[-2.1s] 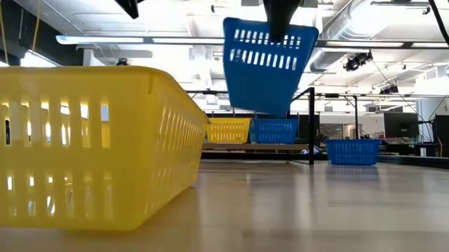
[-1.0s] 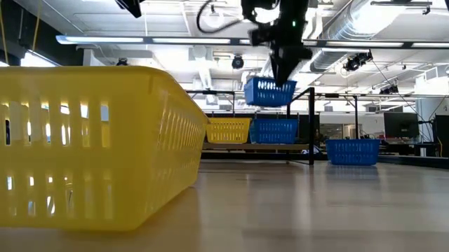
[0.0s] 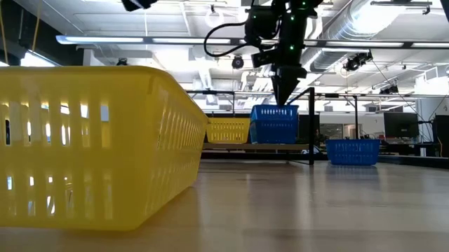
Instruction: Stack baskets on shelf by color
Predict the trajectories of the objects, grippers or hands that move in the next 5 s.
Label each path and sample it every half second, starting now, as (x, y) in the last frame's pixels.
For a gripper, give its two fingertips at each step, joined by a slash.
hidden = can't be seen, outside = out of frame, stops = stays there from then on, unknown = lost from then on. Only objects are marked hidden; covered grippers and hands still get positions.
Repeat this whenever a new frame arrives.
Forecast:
blue plastic basket: (274, 118) (274, 128) stops
yellow plastic basket: (95, 145) (95, 145) (95, 145) (95, 145) (99, 145) (103, 145) (117, 137) (171, 94) (224, 51) (229, 72) (228, 89)
robot's left gripper: (157, 15)/(154, 2) (162, 26)/(155, 11) (127, 55)/(109, 35) (76, 36)/outside (104, 68)/(68, 38) (83, 175)/(43, 177) (91, 181)/(87, 181) (184, 60)/(184, 60) (219, 50)/(219, 50) (221, 70)/(221, 70) (218, 90)/(218, 90)
robot's right gripper: (279, 107)/(278, 105) (274, 86)/(275, 86) (266, 71)/(267, 71) (267, 72)/(270, 72) (269, 73)/(272, 73) (271, 73)/(273, 74) (280, 64)/(283, 65) (289, 42)/(292, 44) (291, 31)/(294, 34) stops

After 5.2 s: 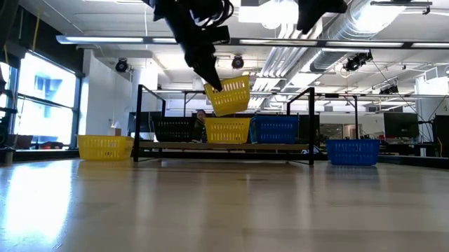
yellow plastic basket: (228, 95) (226, 107) (226, 117) (225, 128) stops
black plastic basket: hidden hidden hidden hidden hidden hidden hidden hidden (429, 157) (396, 111) (337, 72)
robot's left gripper: (218, 90)/(218, 90) (217, 100)/(217, 100) (217, 104)/(217, 105) (219, 102)/(220, 103) (215, 77)/(215, 77) (218, 66)/(217, 66) (228, 58)/(228, 57) (229, 57)/(230, 56) (233, 51)/(234, 49) (234, 39)/(233, 36) (234, 27)/(231, 25)
robot's right gripper: (298, 31)/(303, 34) (309, 23)/(315, 27) (333, 7)/(342, 12) outside/(368, 3) (446, 29)/outside outside outside outside outside (434, 116)/(434, 116) (332, 80)/(332, 80)

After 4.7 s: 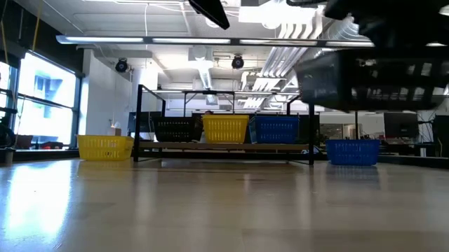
black plastic basket: (374, 80) (313, 67) (267, 54) (251, 41) (242, 28) (235, 20) (234, 25) (223, 44) (207, 62) (191, 69) (182, 91)
robot's left gripper: (232, 35)/(231, 32) (234, 24)/(230, 23) (234, 22)/(229, 26) (241, 24)/(237, 29) (235, 28)/(231, 33) (231, 35)/(229, 39) (232, 37)/(232, 37) (224, 47)/(224, 47) (208, 58)/(208, 58) (189, 60)/(189, 60) (178, 83)/(178, 83)
robot's right gripper: (383, 93)/(383, 93) (316, 78)/(316, 78) (285, 56)/(285, 56) (273, 50)/(273, 50) (266, 33)/(266, 33) (261, 26)/(261, 26) (261, 25)/(261, 25) (261, 27)/(272, 35) (278, 13)/(288, 22) (283, 13)/(293, 21) (282, 13)/(292, 21)

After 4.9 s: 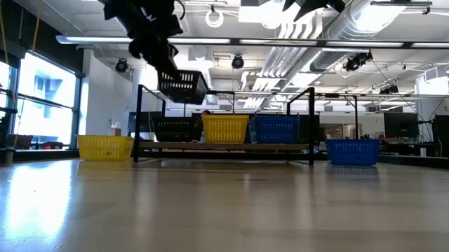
black plastic basket: (182, 87) (182, 110) (180, 120) (180, 128) stops
blue plastic basket: (353, 152) (353, 152) (353, 152) (353, 152) (353, 152) (353, 152) (353, 152) (353, 152) (354, 152) (336, 116) (318, 81)
robot's left gripper: (179, 79)/(179, 79) (178, 101)/(178, 101) (177, 112)/(177, 112) (184, 104)/(184, 105) (192, 70)/(192, 69) (195, 48)/(196, 47) stops
robot's right gripper: (282, 13)/(292, 21) (282, 13)/(292, 21) (282, 12)/(292, 21) (289, 19)/(299, 27) (317, 44)/(329, 48) (345, 79)/(356, 79) (355, 113)/(368, 114) (363, 136)/(377, 136) (371, 150)/(377, 151) (365, 138)/(365, 138) (342, 82)/(342, 82)

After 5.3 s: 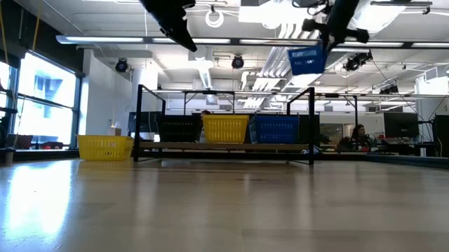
blue plastic basket: (307, 59) (274, 66) (268, 87) (270, 107) (272, 117) (273, 127) stops
robot's left gripper: (192, 48)/(193, 49) (192, 48)/(193, 49) (192, 48)/(193, 49) (192, 48)/(193, 49) (192, 48)/(193, 49) (186, 49)/(187, 50) (150, 51)/(150, 50) (125, 84)/(124, 84) (102, 110)/(100, 113) (102, 125)/(99, 129) (98, 141)/(96, 145)
robot's right gripper: (323, 59)/(323, 59) (286, 65)/(286, 65) (283, 87)/(283, 87) (285, 105)/(285, 105) (283, 110)/(286, 111) (276, 91)/(283, 93) (266, 53)/(272, 56) (272, 43)/(277, 45) (275, 45)/(279, 47) stops

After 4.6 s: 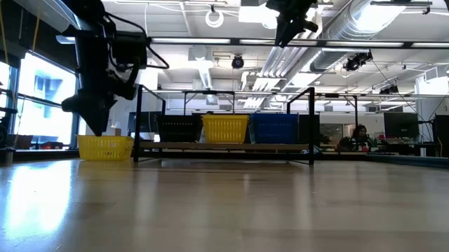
yellow plastic basket: (105, 148) (105, 140) (104, 132) (107, 118) (127, 78) (166, 45) (200, 56) (216, 83) (221, 98) (220, 104) (221, 115)
robot's left gripper: (101, 129)/(98, 133) (98, 143)/(95, 148) (99, 140)/(99, 140) (100, 115)/(100, 115) (119, 73)/(119, 73) (162, 33)/(162, 33) (195, 48)/(195, 48) (212, 82)/(212, 82) (217, 95)/(217, 95) (217, 103)/(217, 103) (214, 103)/(214, 103)

